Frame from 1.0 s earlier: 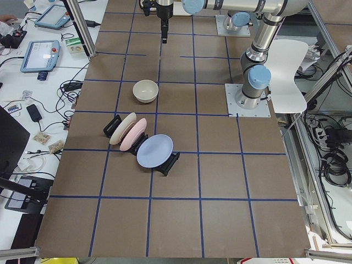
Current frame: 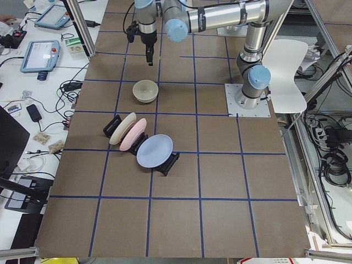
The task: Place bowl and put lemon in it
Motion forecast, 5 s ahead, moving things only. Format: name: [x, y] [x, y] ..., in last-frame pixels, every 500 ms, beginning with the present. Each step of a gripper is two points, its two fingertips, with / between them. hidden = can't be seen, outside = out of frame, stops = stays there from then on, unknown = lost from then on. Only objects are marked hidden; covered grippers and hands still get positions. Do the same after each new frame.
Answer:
cream bowl: [146, 91] [146, 91] [146, 91] [145, 91] [144, 91] [144, 86] [147, 73] [150, 60] [153, 51] [157, 48] [157, 49]
left gripper: [151, 66]/[150, 62] [141, 94]/[139, 89] [141, 107]/[138, 102] [143, 107]/[139, 103] [143, 103]/[139, 101] [144, 97]/[140, 96] [147, 83]/[143, 83] [150, 70]/[147, 69] [154, 60]/[151, 59] [158, 57]/[156, 56] [156, 59]/[155, 56]

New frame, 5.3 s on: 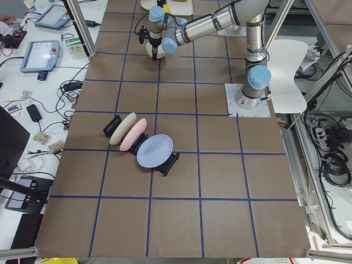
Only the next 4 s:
yellow lemon: [164, 9] [161, 24] [158, 38] [156, 49] stops
left gripper: [155, 61]/[155, 56] [158, 56]/[158, 52] [161, 51]/[161, 47] [164, 48]/[164, 44] stops
right gripper: [163, 11]/[163, 7] [160, 26]/[160, 22] [156, 41]/[156, 36] [154, 52]/[154, 47] outside outside outside outside outside

